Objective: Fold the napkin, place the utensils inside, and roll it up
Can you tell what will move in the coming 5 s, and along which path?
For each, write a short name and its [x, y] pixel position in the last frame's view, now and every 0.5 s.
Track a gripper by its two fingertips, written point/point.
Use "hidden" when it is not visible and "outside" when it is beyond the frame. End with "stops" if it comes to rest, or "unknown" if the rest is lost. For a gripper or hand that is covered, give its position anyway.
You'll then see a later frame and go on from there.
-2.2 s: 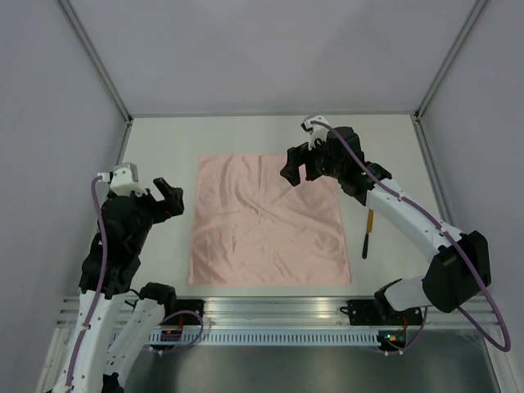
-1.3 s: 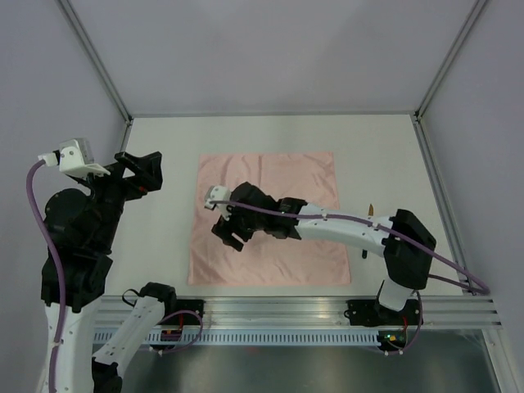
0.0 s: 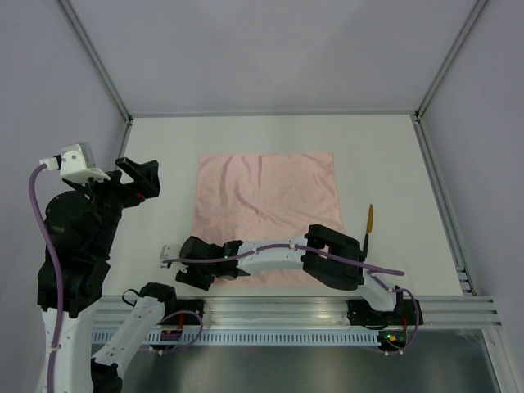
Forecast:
pink cloth napkin: [268, 220] [268, 220] [268, 220] [272, 217] [278, 213] [285, 208] [288, 205] [290, 203] [292, 200] stops
robot's left gripper: [122, 169]/[155, 160] [120, 172]/[153, 163] [121, 174]/[154, 165] [124, 176]/[157, 167] [138, 174]/[169, 166] [155, 181]/[184, 176] [160, 183]/[189, 178] stops
robot's right gripper: [194, 284]/[196, 272] [192, 282]/[194, 275] [192, 278]/[192, 278] [188, 258]/[188, 258] [232, 213]/[232, 213] [277, 190]/[277, 190] [302, 177]/[302, 177] [308, 175]/[308, 175] [314, 165]/[314, 165] [319, 160]/[319, 160] [323, 155]/[323, 155]

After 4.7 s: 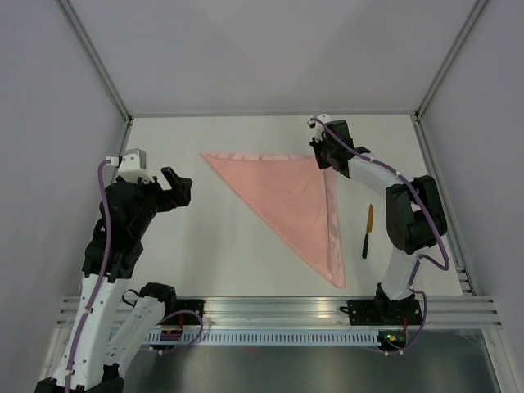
robot's right gripper: [321, 157]/[321, 157] [325, 154]/[325, 154] [329, 153]/[329, 153] [331, 152]/[331, 152] [332, 152]/[332, 152] [331, 151]/[331, 151] [329, 156]/[334, 154] [343, 161]/[352, 159] [364, 206]/[373, 204] [364, 224]/[371, 221] [366, 236]/[372, 233]

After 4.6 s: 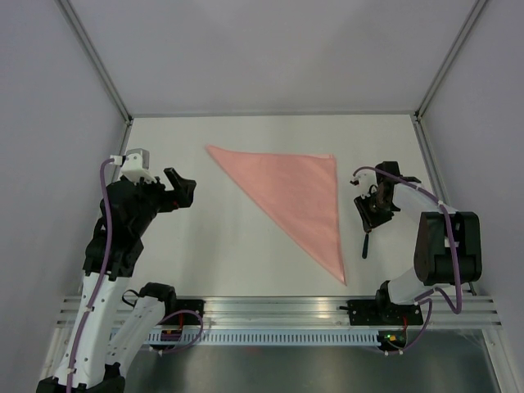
gold knife with black handle: [368, 232] [369, 233] [370, 234] [368, 219] [366, 198] [366, 200] [368, 204] [368, 204] [368, 204] [366, 201] [360, 181]
robot's right gripper: [365, 229]/[372, 226] [366, 236]/[372, 233] [368, 235]/[371, 233] [368, 225]/[370, 224] [366, 197]/[368, 196] [364, 201]/[368, 199] [366, 207]/[372, 204] [368, 210]/[374, 207] [369, 212]/[373, 210] [372, 211]/[372, 211] [367, 186]/[367, 186]

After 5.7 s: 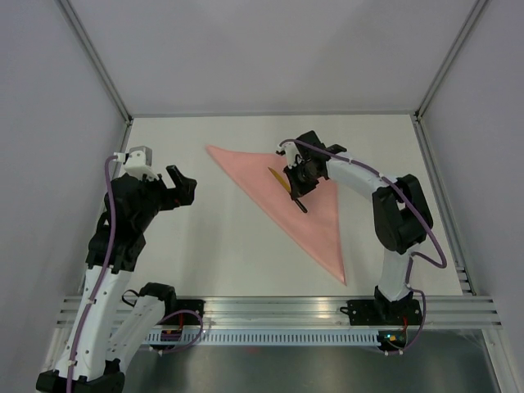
gold knife with black handle: [288, 190] [276, 198] [269, 207] stops
robot's left gripper: [166, 184]/[194, 180] [166, 184]/[193, 180] [166, 184]/[193, 180] [165, 184]/[193, 180] [166, 184]/[193, 180] [174, 183]/[201, 179] [257, 210]/[280, 227] [303, 244]/[315, 271] [328, 258]/[335, 285] [338, 266]/[342, 290] [340, 269]/[342, 283]
robot's right gripper: [294, 196]/[294, 196] [277, 206]/[277, 206] [275, 213]/[275, 213] [274, 214]/[274, 214] [273, 215]/[275, 213] [269, 199]/[276, 193] [346, 149]/[354, 150] [359, 157]/[367, 159] stops

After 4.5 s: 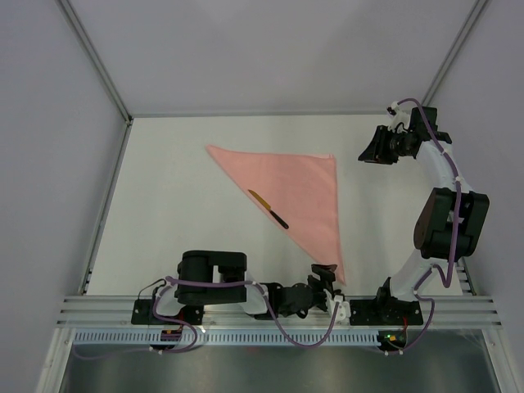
pink cloth napkin: [296, 195] [296, 195] [296, 195] [294, 194] [287, 187] [282, 181] [279, 178] stops
robot's left gripper: [338, 267]/[342, 289] [340, 269]/[342, 283] [341, 271]/[342, 277] [340, 271]/[340, 271] [327, 234]/[327, 234] [298, 199]/[298, 199] [273, 181]/[273, 181] [261, 183]/[261, 183] [258, 183]/[258, 183] [256, 184]/[256, 184] [254, 184]/[254, 184]

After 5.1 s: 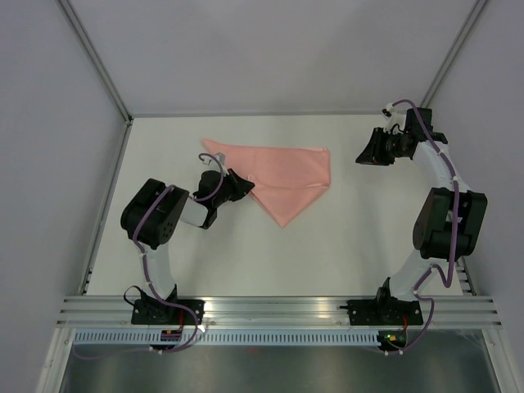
pink cloth napkin: [278, 175] [278, 175] [278, 175] [278, 175] [278, 175] [278, 175] [281, 179] [284, 182] [287, 184] [292, 186] [295, 187]
robot's left gripper: [253, 184]/[253, 184] [246, 180]/[249, 179] [225, 162]/[231, 158] [201, 147]/[208, 140] [203, 148]/[210, 142] [206, 149]/[208, 147] [206, 155]/[206, 155] [203, 171]/[203, 171] [217, 152]/[217, 152] [276, 184]/[276, 184] [294, 201]/[294, 201]
robot's right gripper: [357, 160]/[361, 161] [357, 160]/[360, 161] [341, 166]/[345, 166] [329, 176]/[333, 176] [330, 176]/[334, 176] [330, 177]/[334, 176] [331, 177]/[335, 176] [329, 179]/[333, 178] [327, 181]/[331, 181] [329, 181]/[333, 180] [330, 179]/[335, 178]

